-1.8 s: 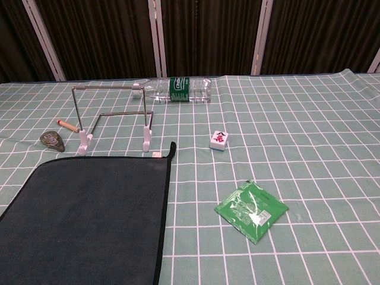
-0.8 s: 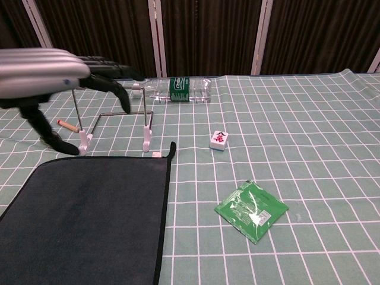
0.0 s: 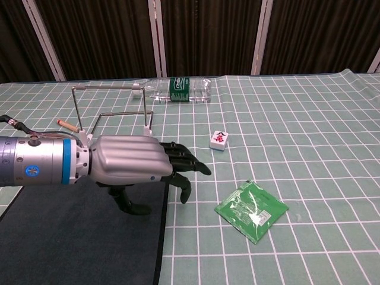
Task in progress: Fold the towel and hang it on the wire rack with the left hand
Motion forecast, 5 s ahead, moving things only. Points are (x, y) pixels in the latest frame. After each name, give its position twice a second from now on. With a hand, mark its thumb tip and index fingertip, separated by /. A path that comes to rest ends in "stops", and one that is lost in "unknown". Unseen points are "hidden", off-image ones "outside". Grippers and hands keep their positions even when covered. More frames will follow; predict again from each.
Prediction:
blue and dark gray towel: (84, 222) (84, 222) (84, 222) (83, 222) (79, 222) (65, 221) (46, 219) (41, 218) (36, 217) stops
five-fingered robot hand: (150, 211)/(183, 202) (146, 216)/(175, 210) (146, 220)/(171, 215) (142, 219)/(158, 216) (136, 212)/(147, 213) (107, 208)/(117, 210) (43, 210)/(53, 211) (22, 210)/(33, 211) (5, 210)/(15, 211) (2, 206)/(10, 208) (0, 183)/(7, 178)

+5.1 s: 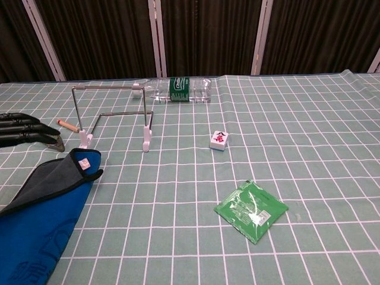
five-fingered robot hand: (0, 173)/(15, 163) (48, 174)/(72, 159) (80, 178)/(103, 167) (88, 180)/(102, 174) (85, 177)/(95, 172) (72, 169)/(82, 164) (54, 161)/(66, 151) (47, 173)/(87, 131) (30, 173)/(83, 113) (41, 200)/(100, 131) (46, 220)/(103, 152)

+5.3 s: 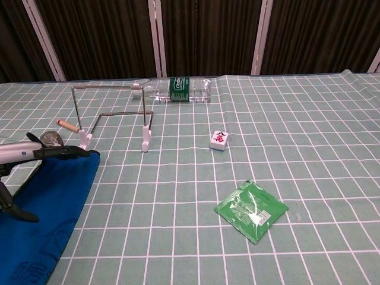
blue and dark gray towel: (33, 217) (33, 216) (33, 216) (33, 216) (33, 216) (33, 217) (33, 218) (34, 219) (39, 215) (50, 177) (61, 98)
five-fingered robot hand: (38, 220)/(90, 155) (33, 189)/(81, 136) (37, 160)/(83, 118) (73, 159)/(99, 141) (80, 161)/(98, 150) (80, 165)/(96, 154) (80, 169)/(91, 158) (79, 170)/(87, 161) (70, 152)/(79, 143) (50, 101)/(60, 91) (30, 51)/(40, 39)

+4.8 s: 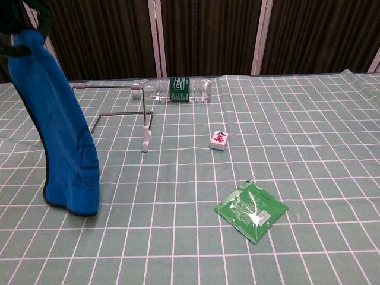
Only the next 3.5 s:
blue and dark gray towel: (59, 126) (64, 56) (97, 74) (107, 75) (108, 85) (110, 98) (110, 108) (109, 109)
five-fingered robot hand: (30, 51)/(40, 39) outside (97, 13)/(107, 1) (101, 8)/(111, 0) (96, 22)/(108, 10) (105, 53)/(115, 41) (128, 62)/(145, 22) (102, 48)/(109, 13)

